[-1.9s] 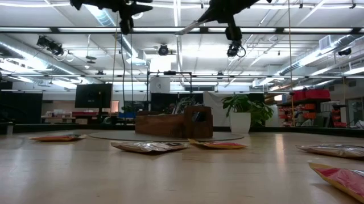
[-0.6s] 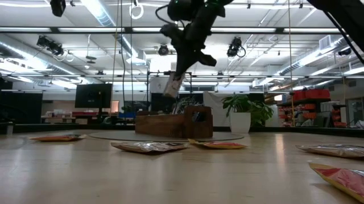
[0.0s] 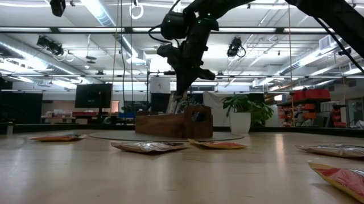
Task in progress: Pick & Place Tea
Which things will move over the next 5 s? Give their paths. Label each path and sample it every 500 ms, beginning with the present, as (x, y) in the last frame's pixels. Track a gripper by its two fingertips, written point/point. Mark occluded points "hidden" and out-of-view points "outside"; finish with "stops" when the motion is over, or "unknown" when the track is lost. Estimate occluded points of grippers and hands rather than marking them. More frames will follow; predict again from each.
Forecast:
silver and tan tea packet: (175, 104) (176, 108) (178, 111) stops
robot's left gripper: outside outside outside outside outside outside outside outside outside outside (91, 1)/outside
robot's right gripper: (178, 94)/(178, 94) (178, 99)/(178, 99) (179, 103)/(180, 103) (178, 102)/(186, 105) (173, 85)/(184, 91) outside/(140, 11) outside outside outside (320, 55)/(320, 61) (325, 85)/(333, 108)

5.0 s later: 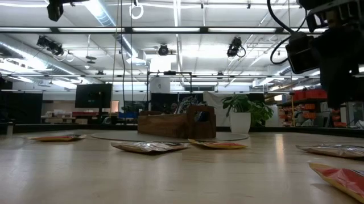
silver and tan tea packet: (333, 151) (333, 151) (333, 151) (335, 149) (336, 141) (308, 115) (268, 86) (242, 65) (215, 44) (212, 44) (211, 43)
robot's left gripper: (91, 1)/outside (90, 3)/outside (89, 5)/outside (89, 7)/(90, 1) (89, 8)/(90, 3) (92, 11)/(93, 5) (108, 24)/(110, 18) (138, 32)/(142, 19) (167, 42)/(172, 25) (190, 43)/(195, 25) (203, 41)/(207, 24)
robot's right gripper: (325, 85)/(333, 108) (319, 104)/(308, 121) (354, 141)/(325, 147) (350, 157)/(324, 154) (333, 157)/(332, 157) (297, 124)/(297, 124) (253, 81)/(253, 81) (218, 46)/(218, 46) (217, 48)/(217, 48) (212, 49)/(212, 49) (211, 48)/(211, 48)

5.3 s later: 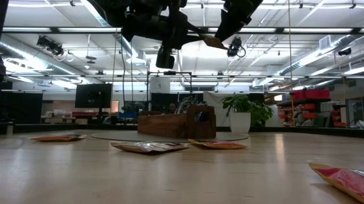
silver and tan tea packet: (213, 42) (210, 45) (216, 31) (221, 13) (220, 10) (219, 8) (222, 12) (216, 25) (199, 34) (181, 41) (173, 67)
robot's left gripper: (203, 38)/(204, 33) (200, 40)/(200, 39) (203, 32)/(203, 31) (208, 11)/(208, 10) (208, 11)/(208, 9) (208, 11)/(208, 9) (205, 9)/(205, 1) outside outside outside outside
robot's right gripper: (212, 46)/(212, 46) (215, 31)/(215, 32) outside/(227, 12) outside/(225, 21) outside/(224, 11) (223, 4)/(223, 5) (229, 9)/(229, 9) (224, 25)/(224, 25) (197, 28)/(197, 28) (184, 32)/(184, 32) (178, 60)/(178, 60)

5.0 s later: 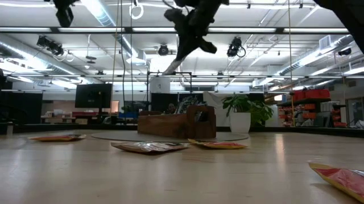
silver and tan tea packet: (173, 67) (175, 82) (177, 97) (179, 109) (175, 113) (175, 114) stops
robot's left gripper: outside outside outside outside (92, 0)/outside (92, 1)/outside (92, 1)/outside (106, 21)/(106, 16) (115, 45)/(115, 36) (126, 48)/(126, 31) (131, 80)/(130, 63)
robot's right gripper: (178, 60)/(178, 60) (178, 85)/(178, 85) (181, 93)/(181, 93) (179, 101)/(179, 101) (177, 103)/(177, 103) (177, 106)/(179, 107) (170, 92)/(180, 96) (149, 24)/(154, 33) outside outside outside

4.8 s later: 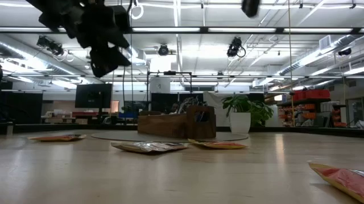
silver and tan tea packet: (150, 147) (150, 147) (150, 146) (150, 146) (150, 146) (133, 144) (144, 115) (173, 83) (194, 60) (196, 58) (203, 59)
robot's left gripper: (130, 65)/(128, 48) (146, 91)/(144, 76) (168, 129)/(163, 123) (153, 146)/(146, 145) (151, 151)/(146, 151) (151, 145)/(151, 145) (163, 103)/(163, 103) (177, 81)/(177, 81) (193, 61)/(193, 61) (195, 59)/(195, 59) (206, 42)/(206, 42)
robot's right gripper: outside (242, 0)/(242, 7) (244, 5)/(243, 12) (246, 9)/(246, 16) (246, 10)/(246, 17) (244, 12)/(244, 18) (247, 18)/(248, 26) (228, 17)/(236, 45) (211, 28)/(220, 55) (215, 33)/(224, 59) (215, 35)/(223, 58)

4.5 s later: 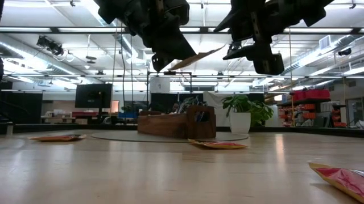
silver and tan tea packet: (196, 58) (203, 59) (210, 59) (205, 51) (201, 44) (191, 44) (173, 70) (169, 95) (170, 106) (171, 115) (172, 117)
robot's left gripper: (195, 59)/(195, 59) (206, 42)/(206, 42) (202, 49)/(202, 49) (208, 34)/(209, 29) outside outside outside (112, 0)/outside stops
robot's right gripper: (215, 33)/(224, 59) (215, 35)/(223, 58) (219, 46)/(219, 47) (214, 44)/(214, 45) (210, 35)/(210, 35) (198, 28)/(198, 28) (174, 58)/(174, 58) (173, 87)/(173, 87) (173, 97)/(173, 97) (174, 98)/(177, 99) (163, 87)/(171, 93)

